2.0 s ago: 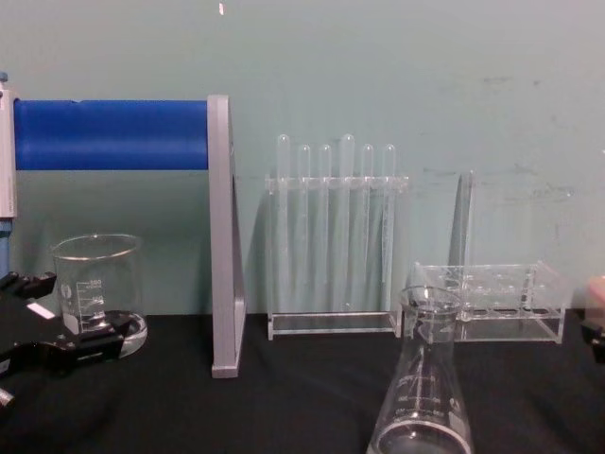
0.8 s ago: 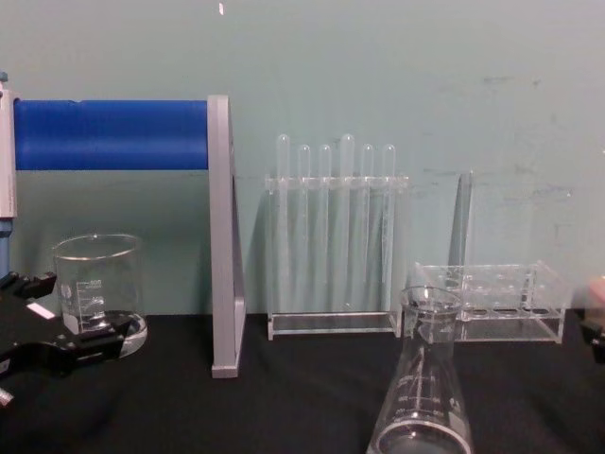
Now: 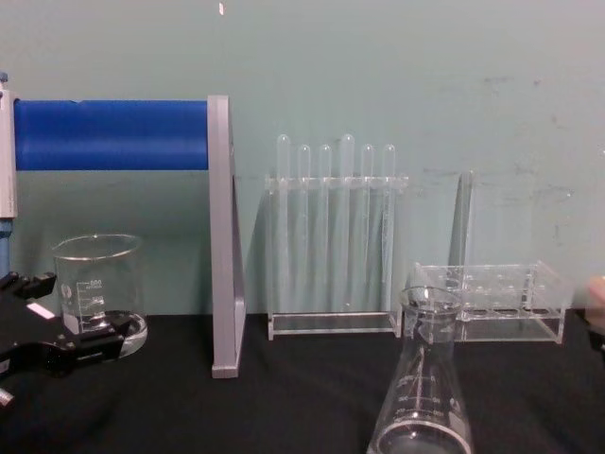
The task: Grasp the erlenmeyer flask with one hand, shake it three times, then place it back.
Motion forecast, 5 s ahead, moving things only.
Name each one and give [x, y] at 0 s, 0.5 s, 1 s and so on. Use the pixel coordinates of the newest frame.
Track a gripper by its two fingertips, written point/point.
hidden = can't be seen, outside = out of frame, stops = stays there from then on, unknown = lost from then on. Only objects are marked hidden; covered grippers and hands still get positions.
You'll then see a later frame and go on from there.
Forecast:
glass erlenmeyer flask: [423, 403] [423, 403] [423, 403] [423, 403] [423, 403] [423, 403] [423, 403] [423, 403] [423, 403] [427, 399] [428, 382]
robot's right gripper: [597, 331]/outside [596, 364]/outside [532, 374]/[592, 327] [477, 367]/[532, 324] [432, 361]/[487, 319] [401, 351]/[458, 313] [387, 343]/[444, 307] [386, 342]/[444, 306] [394, 335]/[434, 311] [402, 331]/[428, 315] [404, 310]/[430, 293]

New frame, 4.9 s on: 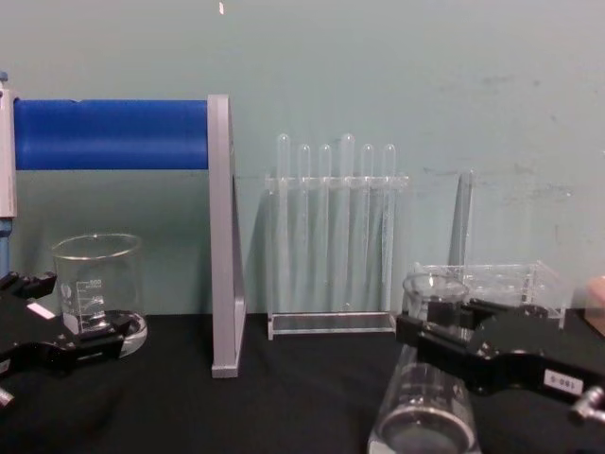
glass erlenmeyer flask: [427, 390] [431, 350] [434, 336] [408, 336] [376, 342] [344, 350] [343, 345] [436, 307] [482, 294] [480, 295] [408, 319]
robot's right gripper: [403, 317]/[429, 301] [408, 269]/[435, 254] [412, 257]/[440, 243] [388, 254]/[417, 241] [309, 274]/[340, 258] [257, 292]/[290, 271] [312, 263]/[344, 247] [445, 222]/[475, 213] [497, 213]/[528, 205] [471, 217]/[501, 209] [383, 235]/[413, 224]

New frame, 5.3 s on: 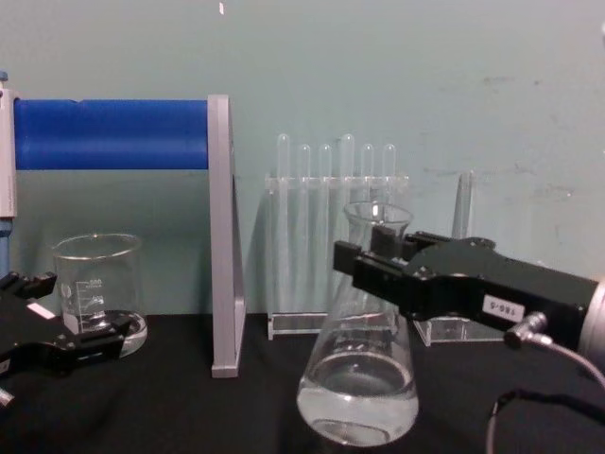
glass erlenmeyer flask: [364, 333] [349, 345] [359, 343] [448, 306] [510, 292] [480, 302] [429, 317] [375, 338] [374, 339] [373, 340] [445, 310]
robot's right gripper: [340, 248]/[371, 236] [292, 278]/[324, 261] [334, 261]/[364, 247] [430, 229]/[459, 219] [496, 219]/[526, 211] [507, 217]/[538, 210] [431, 233]/[461, 223] [350, 256]/[380, 242] [310, 278]/[341, 261] [346, 259]/[376, 245] [424, 233]/[454, 222]

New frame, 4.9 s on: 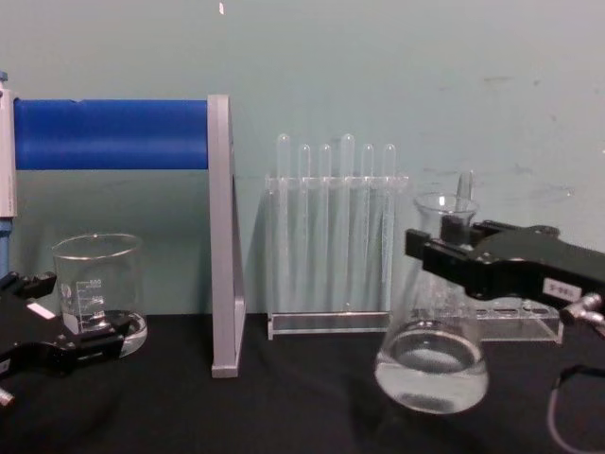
glass erlenmeyer flask: [436, 312] [498, 300] [525, 298] [500, 311] [448, 323] [429, 329] [424, 341] [419, 358] [414, 375] [411, 388] [408, 399]
robot's right gripper: [416, 235]/[445, 224] [481, 225]/[511, 215] [514, 224]/[544, 215] [479, 238]/[509, 228] [420, 247]/[450, 236] [404, 251]/[434, 239] [402, 260]/[432, 249] [395, 283]/[424, 271] [389, 298]/[419, 286] [386, 313]/[416, 300] [383, 324]/[413, 311]

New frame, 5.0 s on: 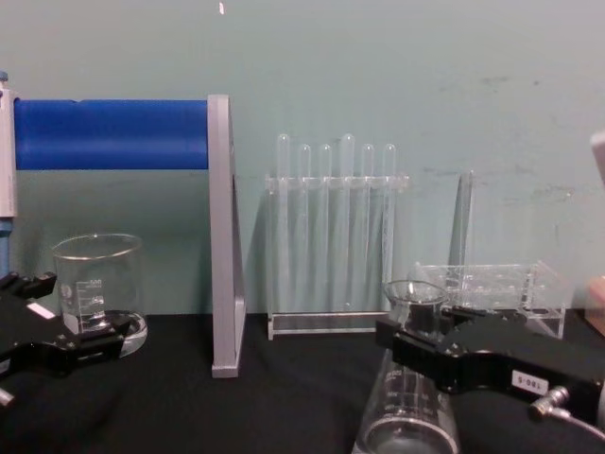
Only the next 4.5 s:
robot's right gripper: [384, 324]/[413, 310] [382, 327]/[411, 313] [381, 327]/[412, 312] [366, 335]/[427, 306] [365, 336]/[430, 305] [393, 351]/[456, 316] [454, 371]/[514, 328] [536, 308]/outside [520, 305]/[594, 268] [512, 307]/[585, 267]

